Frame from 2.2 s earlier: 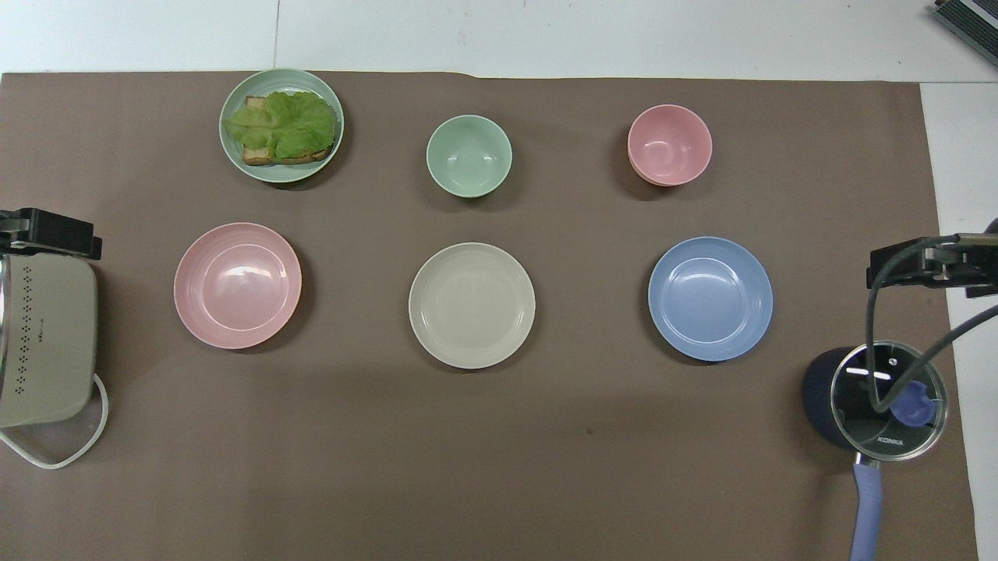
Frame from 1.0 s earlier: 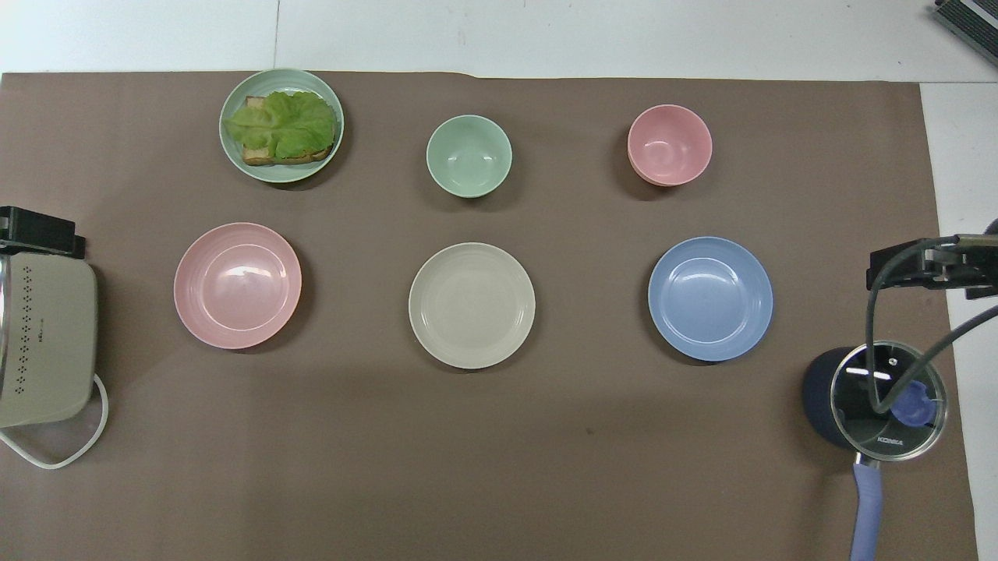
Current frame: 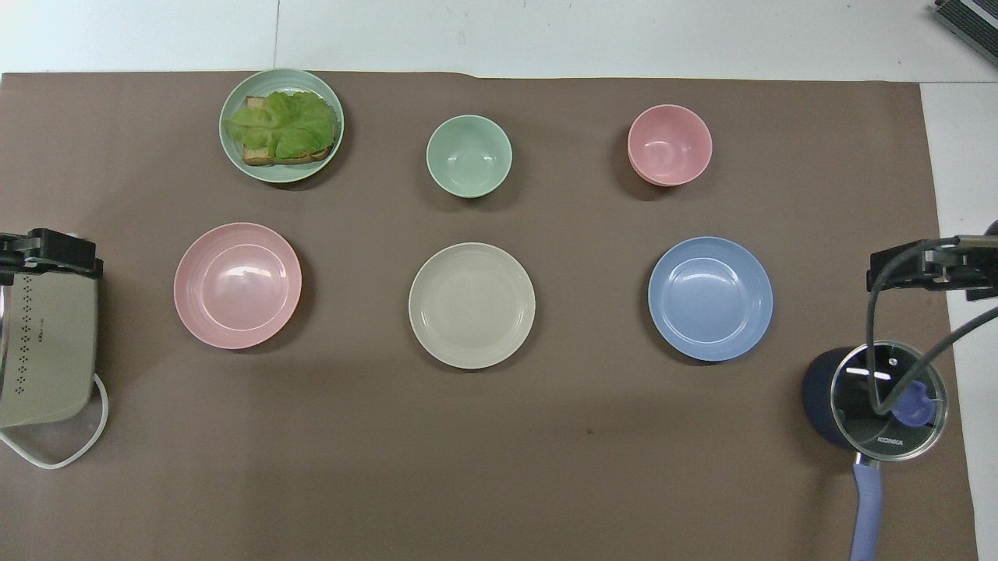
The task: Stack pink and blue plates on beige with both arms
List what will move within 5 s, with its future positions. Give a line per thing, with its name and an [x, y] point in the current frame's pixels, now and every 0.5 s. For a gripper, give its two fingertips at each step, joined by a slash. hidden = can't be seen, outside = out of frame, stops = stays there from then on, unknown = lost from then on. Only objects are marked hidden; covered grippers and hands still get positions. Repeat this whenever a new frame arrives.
pink plate: [237, 285] [237, 285] [237, 285] [243, 283] [247, 281] [316, 280] [444, 278] [458, 280] [465, 292] [471, 304] [471, 304]
robot's left gripper: [94, 269]/[9, 275] [152, 276]/[83, 286] [203, 278]/[147, 293] [203, 291]/[179, 299] [174, 288]/[171, 289] [242, 294]/[239, 295] [382, 295]/[379, 296] [406, 301]/[403, 303] [414, 293]/[389, 307] [376, 277]/[322, 302] [199, 258]/[128, 270]

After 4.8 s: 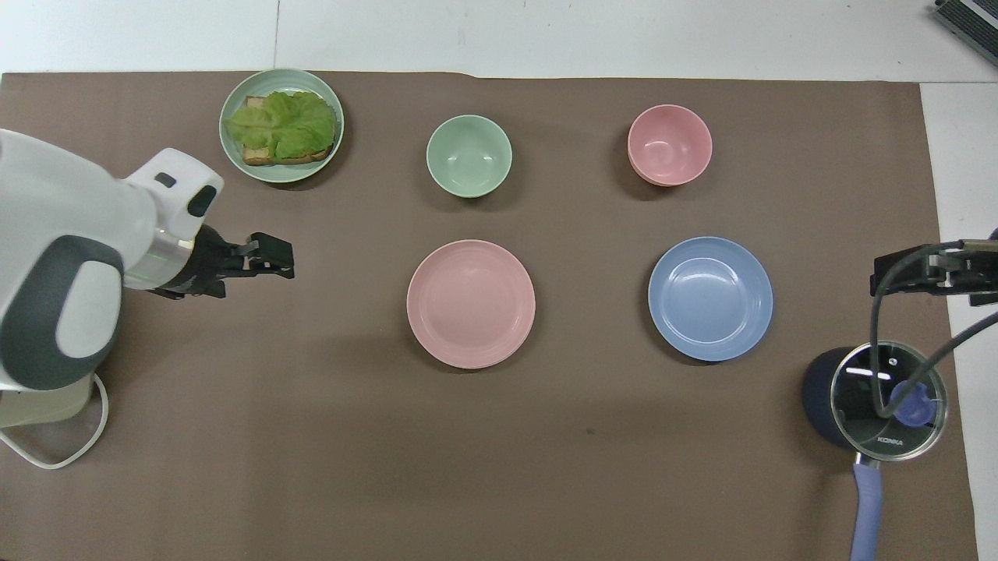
blue plate: [709, 298] [709, 298] [709, 298] [709, 298] [709, 298] [709, 298] [709, 298] [709, 297] [708, 290] [675, 282] [562, 295]
robot's left gripper: [287, 269]/[224, 287] [147, 253]/[66, 254] [105, 255]/[17, 251] stops
robot's right gripper: [972, 295]/[878, 286] [972, 295]/[878, 286] [973, 295]/[879, 286] [980, 290]/[887, 279] [896, 283]/[820, 276] [820, 291]/[760, 286] [799, 295]/[745, 292] [773, 297]/[758, 295] [771, 290]/[768, 290] [741, 283]/[738, 282] [634, 294]/[630, 294]

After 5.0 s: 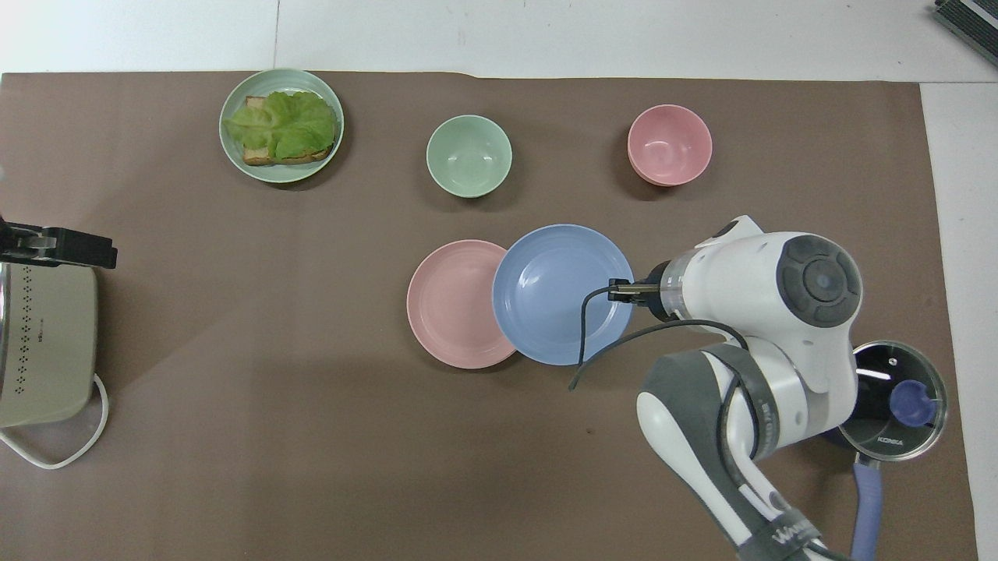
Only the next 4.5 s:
blue plate: [563, 295] [492, 295] [474, 298] [464, 313] [467, 310] stops
robot's right gripper: [635, 294]/[632, 294] [562, 301]/[558, 300] [540, 305]/[537, 305] [529, 315]/[527, 315] [542, 315]/[518, 312] [565, 298]/[517, 291] [640, 264]/[585, 248] [806, 267]/[742, 246] [949, 270]/[869, 251] [977, 272]/[886, 255]

